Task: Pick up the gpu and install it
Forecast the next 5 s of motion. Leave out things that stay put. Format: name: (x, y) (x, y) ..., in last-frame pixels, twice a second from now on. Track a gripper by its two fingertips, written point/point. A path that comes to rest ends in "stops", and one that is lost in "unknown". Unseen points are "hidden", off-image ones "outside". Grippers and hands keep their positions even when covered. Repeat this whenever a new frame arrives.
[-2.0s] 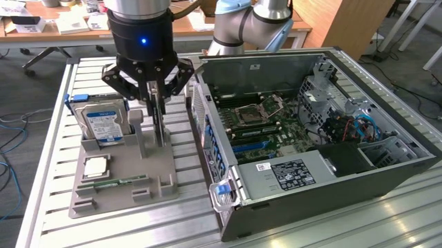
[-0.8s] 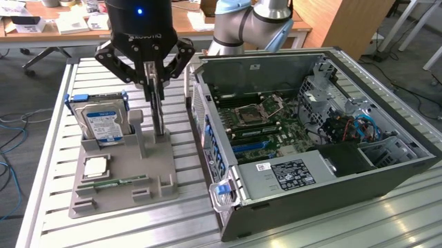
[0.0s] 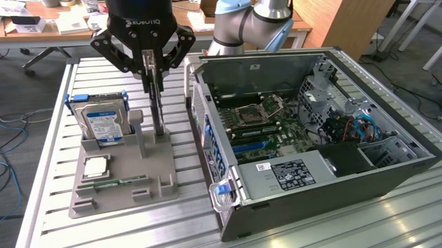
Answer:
graphics card: (154, 92) (154, 92) (154, 91) (155, 90) (158, 89) (163, 88) (171, 87) (179, 86) (191, 85) (203, 84) (215, 83)
gripper: (159, 90)/(148, 91) (159, 89)/(148, 91) (159, 88)/(148, 89) (159, 87)/(148, 88) (161, 87)/(151, 88) (167, 86)/(156, 87) (174, 86)/(164, 87) (183, 85)/(173, 86) (192, 84)/(182, 85) (204, 82)/(194, 83) (216, 81)/(206, 82)

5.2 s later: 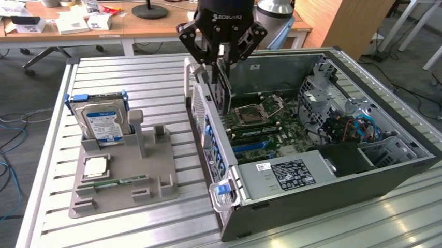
graphics card: (220, 83) (231, 82) (242, 81) (253, 79) (264, 78) (275, 77) (285, 75) (293, 74) (300, 73) (302, 72) (305, 71)
gripper: (220, 81)/(211, 82) (231, 80)/(222, 80) (242, 78)/(234, 79) (253, 77)/(245, 78) (264, 76)/(256, 77) (275, 75)/(267, 76) (286, 74)/(278, 75) (296, 73)/(288, 74) (305, 72)/(297, 73) (310, 72)/(303, 72) (311, 72)/(304, 72)

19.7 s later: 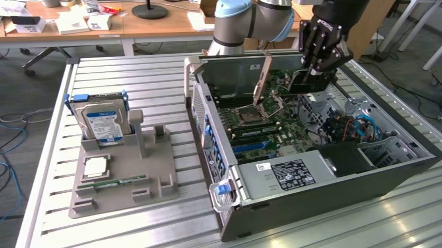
graphics card: (294, 81) (292, 83) (291, 85) (290, 87) (290, 88) (289, 88) (289, 89) (288, 90) (287, 91) (286, 92) (285, 93)
gripper: (303, 77)/(307, 82) (301, 78)/(305, 83) (299, 80)/(303, 85) (298, 83)/(302, 88) (297, 85)/(301, 90) (297, 86)/(301, 91) (297, 86)/(301, 91) (297, 86)/(301, 91) (296, 86)/(300, 91) (295, 87)/(299, 92) (293, 89)/(297, 94)

